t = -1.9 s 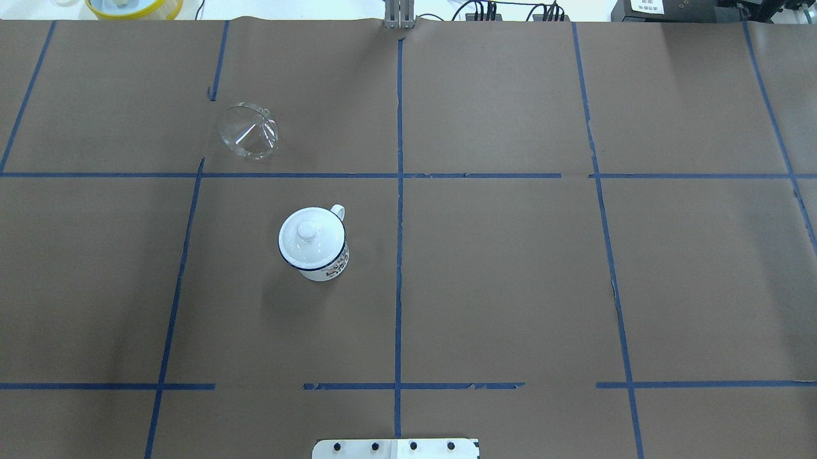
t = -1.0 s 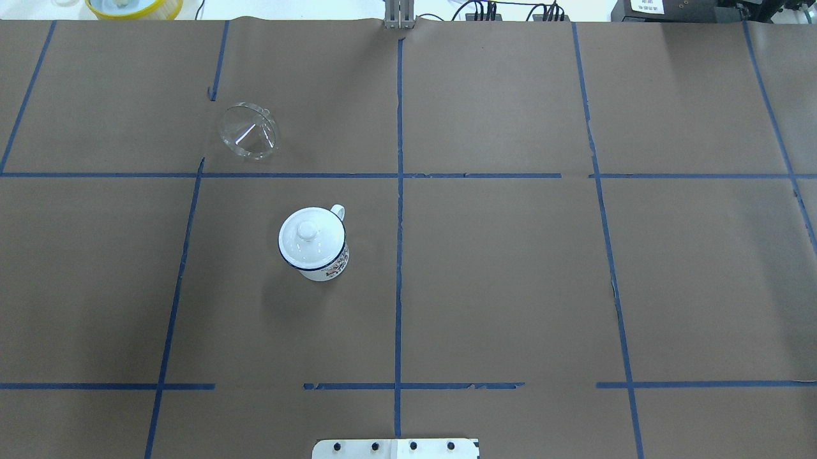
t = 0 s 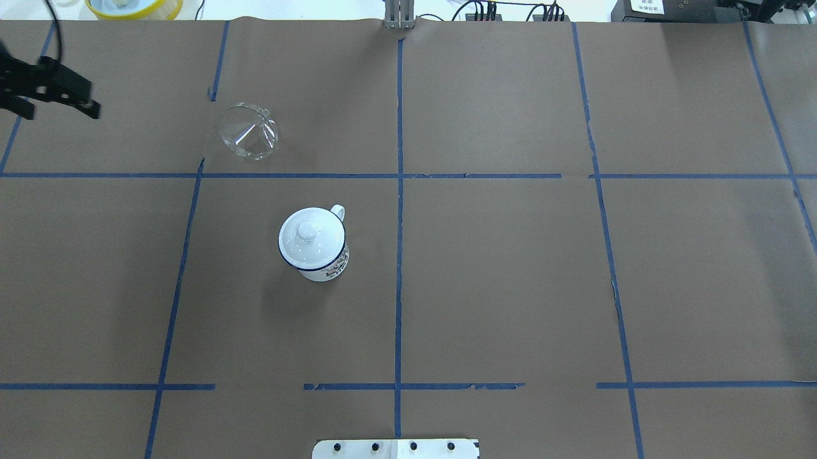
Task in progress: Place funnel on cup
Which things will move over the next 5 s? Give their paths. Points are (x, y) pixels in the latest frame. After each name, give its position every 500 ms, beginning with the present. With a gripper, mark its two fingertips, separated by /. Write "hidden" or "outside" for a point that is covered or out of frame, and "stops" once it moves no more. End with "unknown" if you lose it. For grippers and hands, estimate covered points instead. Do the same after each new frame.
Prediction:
white round lid with knob: (311, 237) (311, 237) (311, 237) (311, 237) (311, 237) (301, 235) (274, 230) (246, 224) (225, 223) (217, 231) (224, 239)
robot's left gripper: (29, 113)/(90, 113) (157, 145)/(217, 151) (249, 200)/(306, 200) (276, 218)/(328, 217) (287, 228)/(325, 228) (294, 232)/(322, 231) (296, 231)/(316, 231) (252, 208)/(274, 207) (201, 221)/(221, 221) (198, 229)/(216, 229) (197, 230)/(217, 231)

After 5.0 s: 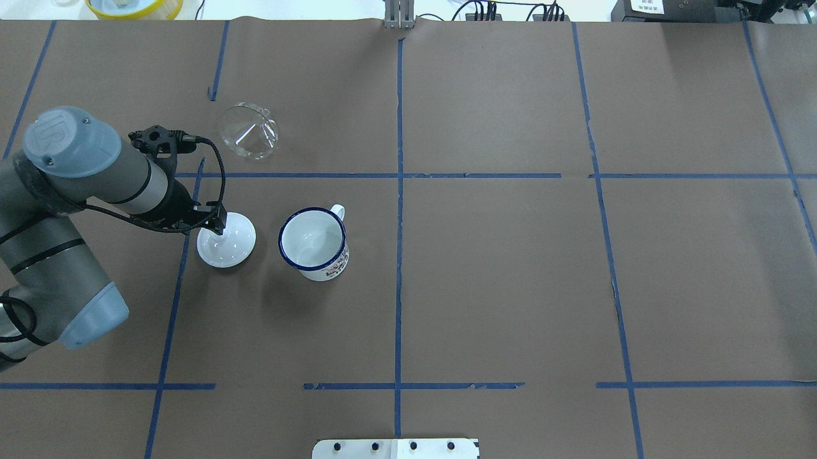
clear glass funnel: (249, 131) (249, 131) (249, 131) (249, 131) (249, 131) (245, 129) (234, 124) (222, 118) (240, 158) (274, 223) (305, 240)
robot's left gripper: (195, 230)/(219, 231) (181, 219)/(230, 216) (191, 172)/(236, 148) (233, 130)/(261, 92) (242, 130)/(265, 93) (255, 120)/(270, 94) (254, 91)/(255, 88) (248, 78)/(250, 74) (256, 124)/(259, 121) (307, 213)/(312, 211) (330, 231)/(334, 229)

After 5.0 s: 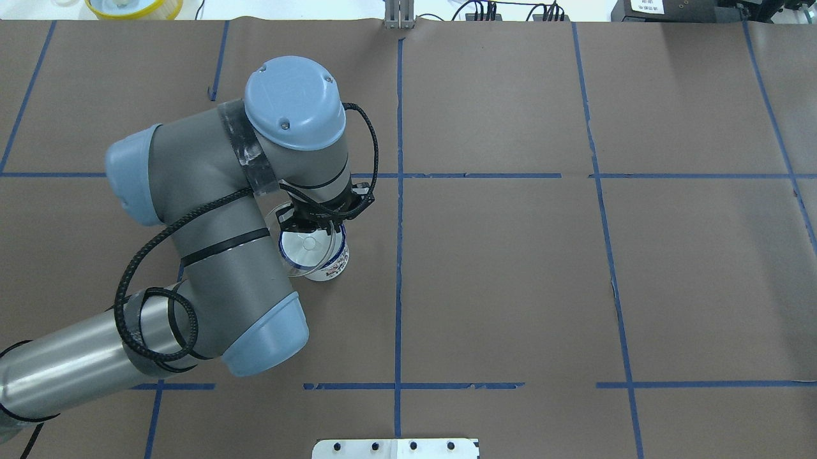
robot's left gripper: (330, 230)/(334, 228) (331, 227)/(337, 225) (307, 229)/(357, 217) (268, 191)/(324, 181) (110, 114)/(169, 117) outside outside outside outside stops

